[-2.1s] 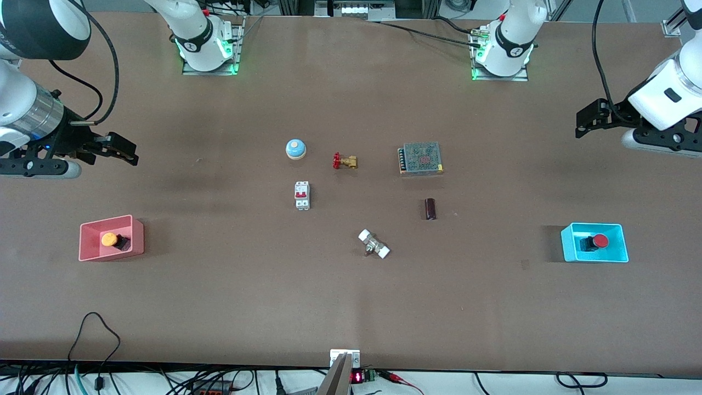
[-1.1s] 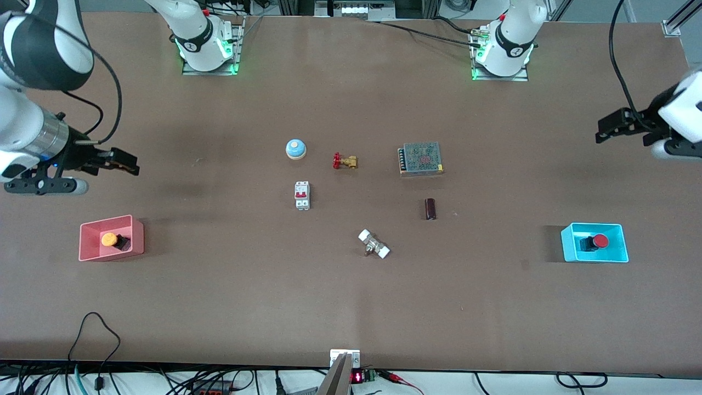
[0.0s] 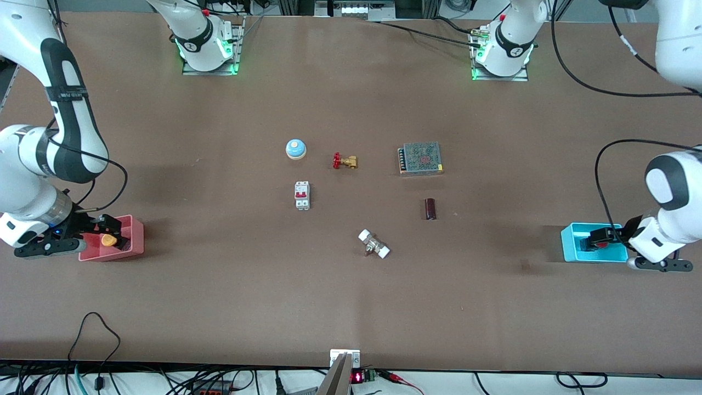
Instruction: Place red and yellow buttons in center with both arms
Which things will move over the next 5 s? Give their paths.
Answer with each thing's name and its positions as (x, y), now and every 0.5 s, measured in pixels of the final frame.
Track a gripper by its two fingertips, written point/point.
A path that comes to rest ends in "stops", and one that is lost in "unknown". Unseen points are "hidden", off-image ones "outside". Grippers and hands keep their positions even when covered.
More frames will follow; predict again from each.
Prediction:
yellow push button: (114, 240) (114, 240) (114, 240) (114, 240) (114, 240) (114, 240) (114, 240) (113, 241) (112, 241) (118, 236) (151, 211)
red push button: (596, 242) (596, 242) (596, 242) (595, 242) (577, 234) (558, 225) (541, 218) (530, 219) (519, 220) (510, 220) (511, 220)
robot's left gripper: (592, 241)/(624, 243) (584, 248)/(614, 250) (580, 244)/(603, 246) (585, 246)/(596, 247) (599, 241)/(611, 242) (579, 221)/(591, 221) (526, 219)/(537, 219) (506, 223)/(517, 223) (504, 223)/(514, 223) (499, 223)/(521, 222) (514, 217)/(545, 216)
robot's right gripper: (82, 240)/(117, 236) (88, 245)/(122, 240) (86, 245)/(120, 239) (91, 247)/(123, 241) (91, 246)/(123, 241) (97, 246)/(121, 242) (102, 246)/(121, 242) (104, 246)/(120, 243) (106, 246)/(120, 244) (106, 243)/(119, 241) (103, 206)/(117, 203)

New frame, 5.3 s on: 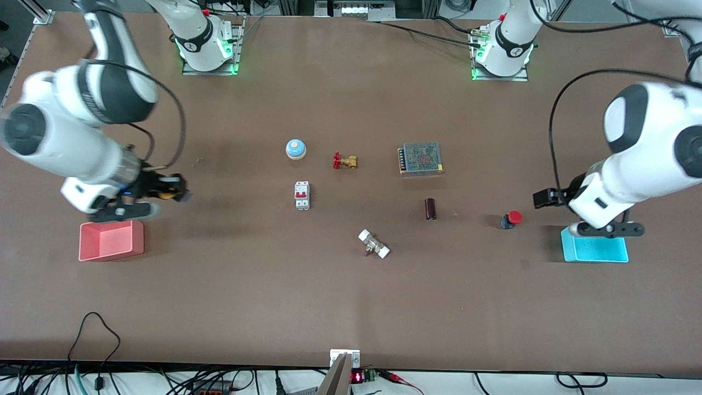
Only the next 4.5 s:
yellow push button: (172, 194) (202, 205) (231, 216) (241, 215) (248, 212) stops
robot's left gripper: (538, 203)/(574, 204) (554, 157)/(598, 160) (557, 160)/(600, 162) (570, 168)/(615, 171) (578, 152)/(625, 157) (572, 145)/(619, 150) stops
robot's right gripper: (169, 197)/(182, 195) (224, 210)/(236, 210) (229, 219)/(241, 219) (238, 220)/(249, 219) (244, 217)/(255, 216) (242, 217)/(259, 216) (231, 226)/(261, 223) (181, 213)/(217, 210) (77, 147)/(116, 153) (73, 138)/(113, 143)

